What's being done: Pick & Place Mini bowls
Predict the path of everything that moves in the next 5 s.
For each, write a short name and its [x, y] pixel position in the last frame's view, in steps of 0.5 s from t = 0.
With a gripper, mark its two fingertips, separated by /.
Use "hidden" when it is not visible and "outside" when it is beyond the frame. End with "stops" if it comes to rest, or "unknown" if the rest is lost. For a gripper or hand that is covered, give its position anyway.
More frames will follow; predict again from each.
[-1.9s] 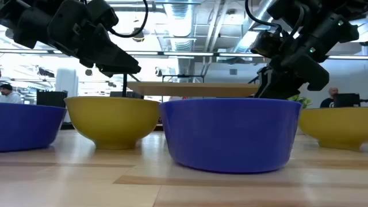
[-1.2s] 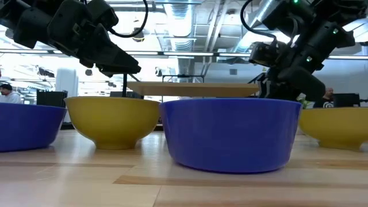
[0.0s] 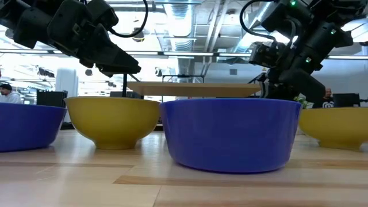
yellow mini bowl: hidden hidden [248, 90] [235, 67] [232, 64] [233, 72] [231, 78] stops
robot's right gripper: [254, 120]/[254, 120] [254, 107]/[254, 107] [251, 79]/[251, 79] [232, 45]/[232, 45] [230, 61]/[230, 61] [227, 69]/[227, 69] [226, 74]/[226, 74] [226, 74]/[227, 74] [227, 74]/[229, 72] [225, 59]/[226, 58] [241, 31]/[238, 33]

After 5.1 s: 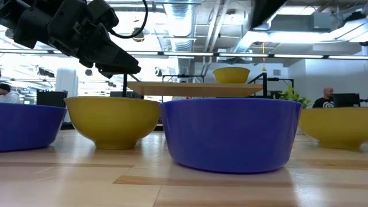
yellow mini bowl: [340, 128] [340, 128] [340, 128] [340, 128] [340, 128] [340, 124] [340, 127] [338, 124] [335, 119] [332, 114] [320, 82]
robot's left gripper: [143, 69]/[139, 63] [143, 69]/[139, 63] [143, 69]/[139, 63] [143, 69]/[139, 63] [143, 69]/[139, 63] [143, 69]/[139, 63] [143, 69]/[139, 63] [143, 69]/[139, 63] [143, 69]/[139, 63] [143, 69]/[139, 63] [146, 63]/[143, 56]
robot's right gripper: [261, 25]/[255, 28] [354, 63]/[338, 64] [330, 79]/[325, 80] [328, 106]/[327, 108] [333, 106]/[331, 109] [340, 124]/[337, 124] [338, 122]/[334, 123] [335, 122]/[331, 122] [334, 120]/[334, 120] [321, 105]/[321, 105] [304, 87]/[304, 87]

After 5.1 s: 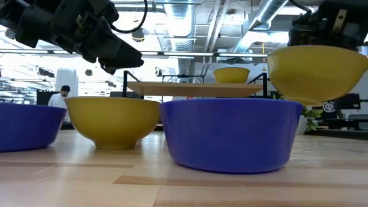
yellow mini bowl: [317, 74] [281, 45] [281, 62] [268, 58] [267, 55] [268, 52] [270, 51] [270, 50] [271, 52] [270, 48] [269, 46]
robot's left gripper: [147, 60]/[143, 54] [183, 24]/[180, 23] [218, 44]/[215, 51] [216, 52]/[213, 61] [217, 48]/[214, 58] [223, 30]/[217, 45] [226, 25]/[220, 38] [225, 25]/[220, 37] [235, 29]/[230, 39] [232, 41]/[226, 50] [234, 46]/[227, 53]
robot's right gripper: [300, 84]/[300, 84] [275, 61]/[275, 61] [273, 72]/[273, 72] [259, 72]/[259, 72] [260, 70]/[260, 70] [259, 69]/[259, 70] [259, 69]/[259, 70] [259, 68]/[259, 69] [259, 69]/[259, 70] [259, 67]/[259, 67] [252, 61]/[252, 62]

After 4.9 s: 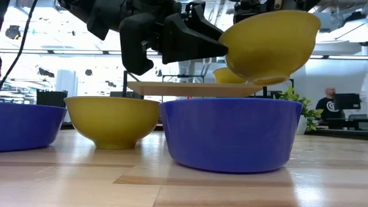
yellow mini bowl: [270, 47] [267, 41] [265, 35] [265, 35] [259, 44] [251, 63] [250, 66] [247, 33] [247, 28] [249, 20] [249, 18]
robot's left gripper: [234, 44]/[227, 52] [233, 43]/[227, 48] [232, 40]/[231, 41] [232, 41]/[231, 42] [230, 45]/[230, 45] [225, 58]/[224, 58] [224, 56]/[224, 56] [221, 19]/[221, 19] [219, 13]/[219, 13] [214, 4]/[213, 4] [212, 2]/[212, 2]
robot's right gripper: [256, 64]/[255, 65] [247, 54]/[247, 55] [247, 53]/[247, 54] [249, 53]/[248, 54] [249, 50]/[248, 58] [248, 52]/[247, 59] [251, 24]/[248, 32] outside outside outside outside/[281, 0]

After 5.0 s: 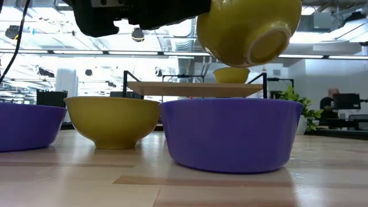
yellow mini bowl: [249, 18] [249, 18] [249, 18] [259, 20] [255, 33] [244, 37] [246, 31] [245, 36] [241, 47] [235, 63] [234, 67]
robot's left gripper: [212, 2]/[212, 2] [212, 1]/[212, 1] [213, 1]/[212, 1] outside outside outside [169, 29]/[167, 22] [164, 45]/[166, 43] [164, 50]/[165, 47] stops
robot's right gripper: outside/[281, 0] outside outside outside [296, 2]/[295, 2] [266, 19]/[266, 19] [253, 12]/[253, 12] [245, 20]/[245, 20] [236, 41]/[236, 41] [231, 60]/[231, 60] [231, 60]/[231, 60]

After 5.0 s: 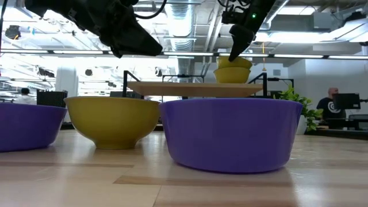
robot's right gripper: [231, 60]/[231, 60] [231, 61]/[231, 61] [230, 60]/[230, 60] [234, 62]/[234, 62] [233, 62]/[234, 61] [233, 59]/[234, 59] [237, 48]/[239, 46] [247, 54]/[248, 52] [250, 65]/[251, 65] [243, 60]/[243, 60] [228, 56]/[228, 56]

